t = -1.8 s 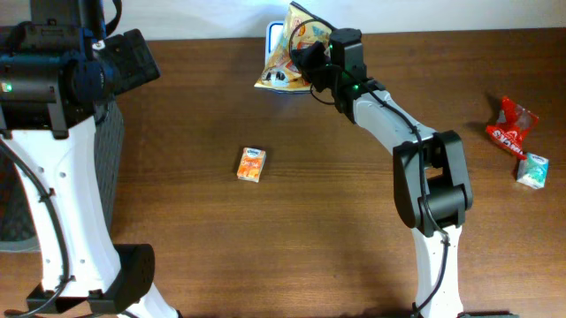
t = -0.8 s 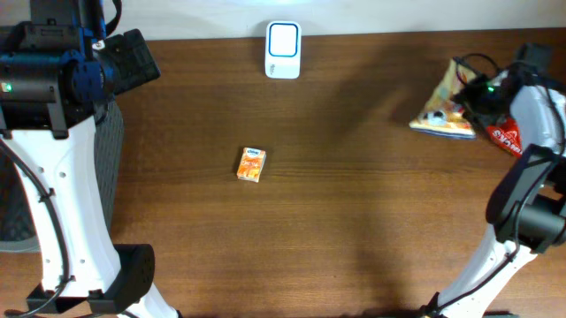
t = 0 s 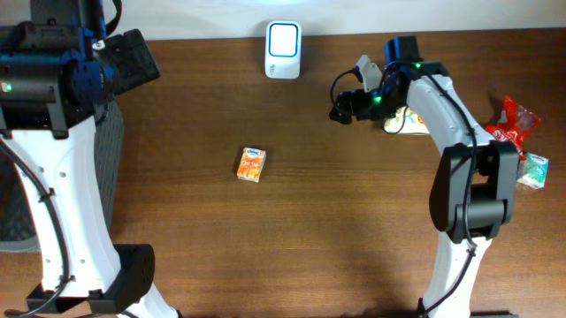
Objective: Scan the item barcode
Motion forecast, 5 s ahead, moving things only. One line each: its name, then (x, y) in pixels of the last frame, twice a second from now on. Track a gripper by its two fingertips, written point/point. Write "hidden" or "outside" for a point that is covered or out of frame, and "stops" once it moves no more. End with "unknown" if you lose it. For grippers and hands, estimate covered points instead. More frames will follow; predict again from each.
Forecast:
yellow snack bag: (416, 107) (432, 104) (445, 103) stops
right gripper: (333, 117)/(339, 99) (375, 120)/(379, 99) (362, 131)/(366, 110) (286, 154)/(291, 132) (256, 169)/(259, 145) (251, 170)/(254, 148) (251, 156)/(254, 135) (259, 117)/(261, 99) (267, 78)/(269, 62) (294, 53)/(296, 39) (350, 49)/(353, 37)

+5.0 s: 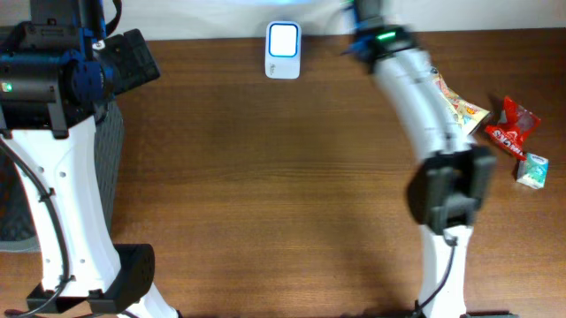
left gripper: (75, 64)/(141, 42) (75, 64)/(141, 42) (75, 64)/(141, 42) (75, 64)/(141, 42) (75, 64)/(141, 42) (75, 64)/(141, 42) (75, 64)/(141, 42) (75, 64)/(141, 42) (75, 64)/(141, 42) (75, 64)/(141, 42) (75, 113)/(138, 95)
right gripper: (350, 49)/(353, 37) (464, 94)/(458, 81) (465, 138)/(459, 120) (437, 181)/(434, 157) (409, 225)/(409, 194) (397, 212)/(420, 192) (390, 187)/(439, 182) (397, 190)/(448, 188) stops

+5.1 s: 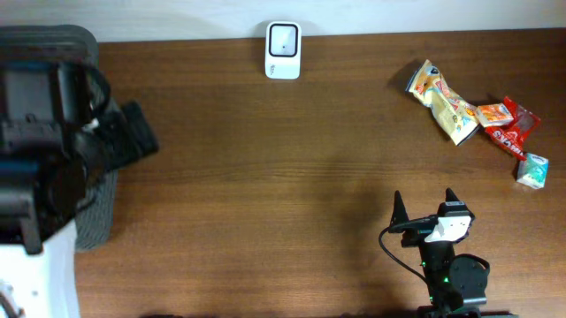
left gripper: (75, 125)/(137, 108) (110, 201)/(165, 196) (127, 216)/(179, 214) (127, 195)/(185, 193) (133, 191)/(190, 191) (148, 200)/(201, 199) stops

